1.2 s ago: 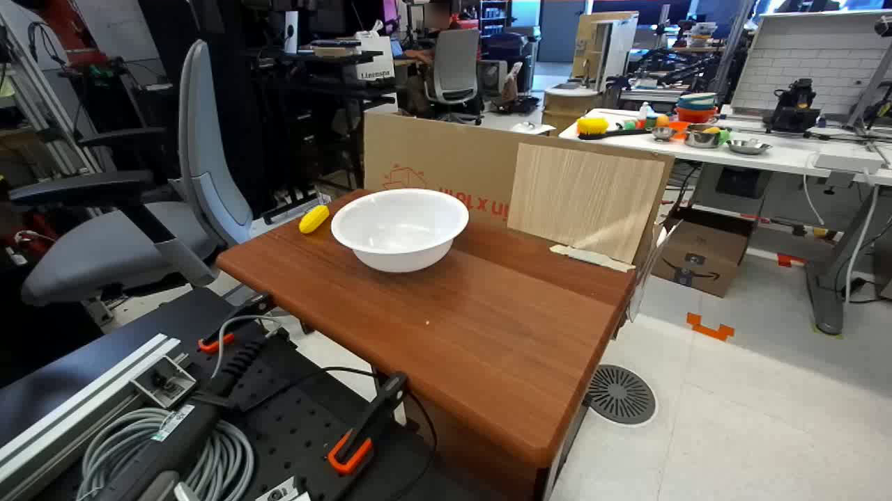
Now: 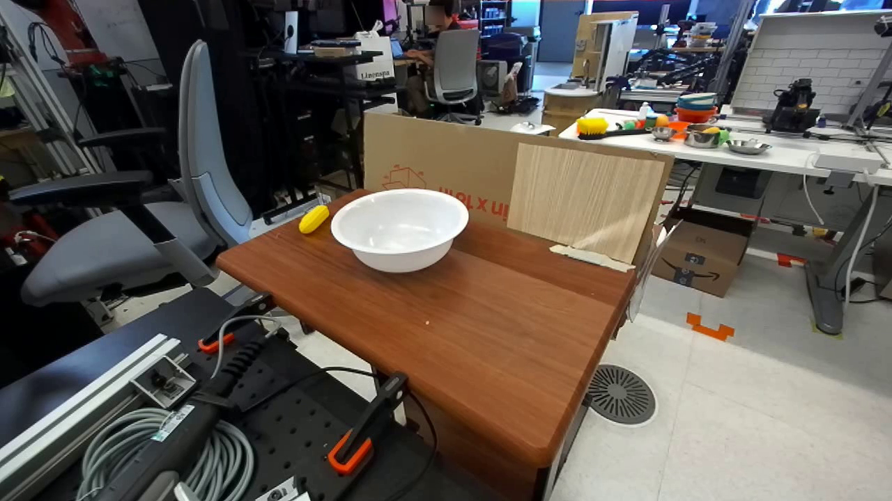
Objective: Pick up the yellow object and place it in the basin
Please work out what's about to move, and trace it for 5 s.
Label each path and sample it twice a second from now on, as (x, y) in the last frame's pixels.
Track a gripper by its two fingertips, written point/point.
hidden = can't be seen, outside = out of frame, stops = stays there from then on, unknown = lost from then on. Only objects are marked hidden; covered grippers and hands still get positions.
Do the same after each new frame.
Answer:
gripper: (263, 3)/(221, 27) (309, 10)/(262, 26) (338, 71)/(293, 77) (331, 109)/(287, 112) (328, 140)/(286, 140) (342, 171)/(306, 169) (340, 189)/(308, 186) (336, 191)/(307, 188) (352, 207)/(325, 205) (336, 214)/(308, 212) (326, 221)/(300, 219)

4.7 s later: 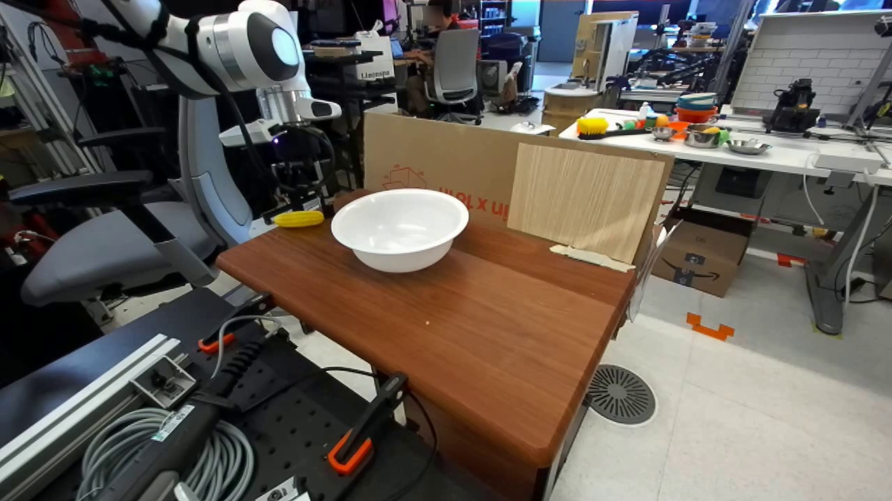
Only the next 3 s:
yellow toy corn: (298, 218) (305, 224) (320, 195) (339, 148) (390, 162) (394, 193) (391, 221)
gripper: (330, 216)/(302, 214) (320, 226)/(302, 225) (312, 222)/(303, 221) (334, 146)/(325, 145) (409, 170)/(401, 167) (397, 201)/(389, 197) (396, 232)/(388, 228)

